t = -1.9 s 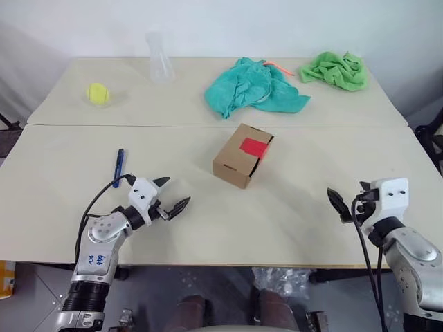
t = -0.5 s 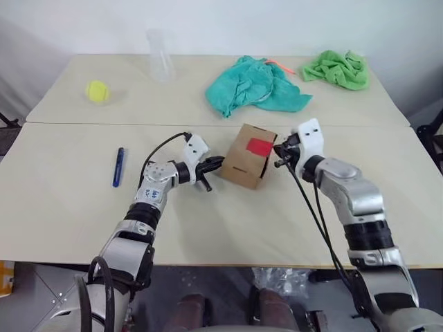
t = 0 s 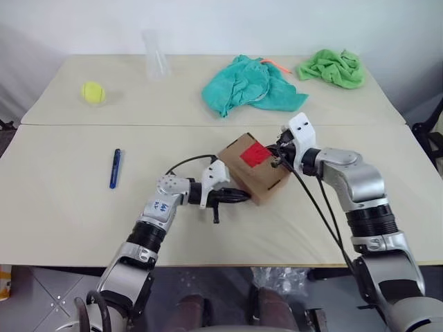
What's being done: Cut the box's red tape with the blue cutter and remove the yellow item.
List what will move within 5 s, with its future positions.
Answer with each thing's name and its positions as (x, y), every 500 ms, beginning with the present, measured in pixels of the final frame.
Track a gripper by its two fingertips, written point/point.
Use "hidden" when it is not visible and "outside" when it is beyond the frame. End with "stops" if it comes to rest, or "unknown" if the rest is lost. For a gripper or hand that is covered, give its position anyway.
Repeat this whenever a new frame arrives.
cardboard box with red tape: (254, 169) (263, 178) (270, 178) (269, 187) (270, 190) stops
left gripper: (251, 197)/(249, 194) (237, 179)/(236, 176) (221, 147)/(219, 144) (238, 162)/(237, 159) (226, 154)/(218, 147) (207, 140)/(190, 127) (178, 131)/(154, 120) (150, 149)/(126, 142) (127, 165)/(105, 161) (125, 173)/(109, 170) (120, 174)/(113, 173)
right gripper: (265, 149)/(267, 146) (300, 140)/(303, 138) (302, 199)/(305, 196) (299, 204)/(301, 201) (305, 190)/(316, 181) (312, 171)/(335, 154) (295, 156)/(318, 135) (278, 157)/(297, 133) (264, 158)/(278, 132) (267, 162)/(281, 136) (267, 163)/(282, 137)

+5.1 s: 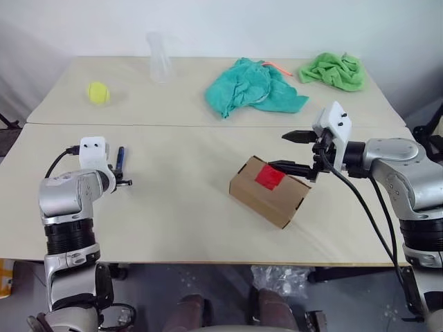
blue cutter: (118, 167) (118, 169) (176, 194) (188, 226) (187, 233) stops
left gripper: (119, 174)/(114, 174) (118, 177)/(113, 174) (171, 200)/(168, 194) (181, 229)/(180, 222) (180, 234)/(180, 228) stops
right gripper: (267, 163)/(282, 137) (269, 162)/(283, 134) (225, 183)/(229, 169) (203, 209)/(205, 206) (202, 228)/(205, 223) (200, 238)/(203, 230) (191, 241)/(193, 232) (207, 228)/(206, 223) (208, 239)/(210, 233) (206, 239)/(208, 233) (204, 238)/(205, 233)

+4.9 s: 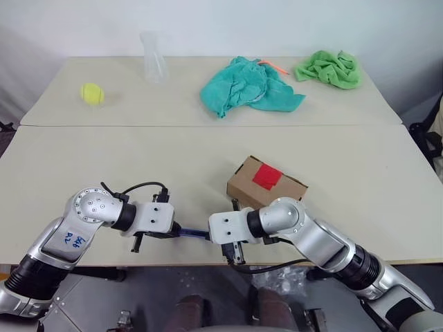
blue cutter: (188, 232) (188, 232) (191, 223) (209, 176) (226, 129) (226, 130) (238, 122) (253, 113) (268, 105) (304, 120) (308, 150)
left gripper: (181, 234)/(181, 228) (181, 234)/(181, 228) (184, 225)/(184, 218) (203, 180)/(201, 173) (221, 135)/(219, 127) (221, 136)/(218, 128) (210, 137)/(202, 122) (197, 138)/(183, 115) (191, 139)/(172, 112) (248, 164)/(246, 154) (258, 181)/(257, 177)
right gripper: (206, 239)/(207, 233) (196, 237)/(198, 231) (193, 226)/(195, 221) (216, 177)/(218, 172) (238, 128)/(240, 123) (231, 134)/(245, 123) (243, 126)/(255, 116) (259, 115)/(265, 108) (273, 107)/(275, 102) (311, 123)/(313, 118) (313, 152)/(315, 148)

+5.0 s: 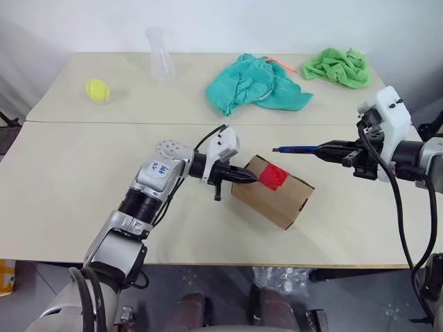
blue cutter: (308, 150) (304, 156) (302, 157) (300, 156) (301, 160) (300, 153) (297, 157) (298, 160) (301, 160) (301, 158) (297, 157)
left gripper: (258, 181)/(257, 177) (266, 181)/(265, 178) stops
right gripper: (313, 152)/(315, 148) (309, 158)/(311, 154) (306, 159)/(308, 154) (305, 158)/(307, 154) (306, 162)/(308, 158) (304, 155)/(306, 150) (302, 159)/(304, 155) (303, 162)/(305, 158) (306, 162)/(308, 158) (306, 161)/(308, 156) (302, 159)/(304, 155)

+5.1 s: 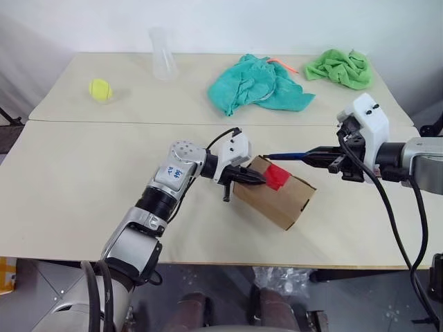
blue cutter: (296, 156) (298, 157) (298, 157) (297, 158) (298, 155) (298, 153) (298, 155) (299, 161) (302, 164) (304, 166) (305, 167)
right gripper: (301, 159)/(303, 154) (302, 159)/(304, 154) (303, 159)/(305, 155) (302, 160)/(305, 156) (302, 157)/(304, 153) (303, 156)/(305, 151) (302, 157)/(305, 152) (304, 163)/(306, 159) (307, 166)/(309, 161) (309, 168)/(311, 163) (309, 169)/(311, 165)

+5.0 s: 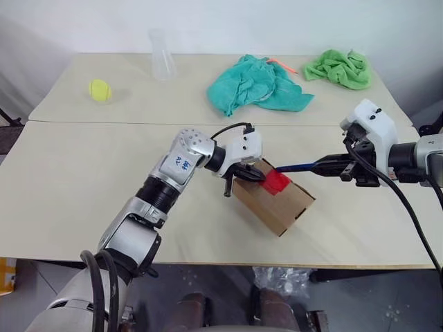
blue cutter: (305, 167) (309, 171) (314, 175) (327, 175) (346, 163) (350, 188) (345, 199) hidden hidden hidden (354, 205)
left gripper: (265, 180)/(264, 176) (266, 179)/(265, 176) (266, 179)/(265, 176) (266, 178)/(265, 174) (266, 177)/(266, 173) (267, 176)/(266, 172) (262, 144)/(261, 140) (248, 162)/(247, 159) (243, 195)/(243, 192) (246, 194)/(245, 190) (247, 160)/(246, 157)
right gripper: (309, 169)/(311, 165) (314, 173)/(316, 168) (319, 178)/(321, 173) (335, 178)/(337, 173) (356, 167)/(359, 163) (356, 197)/(360, 193) (352, 186)/(380, 176) (328, 185)/(349, 175) (306, 202)/(310, 196) (298, 207)/(298, 202) (309, 184)/(324, 172)

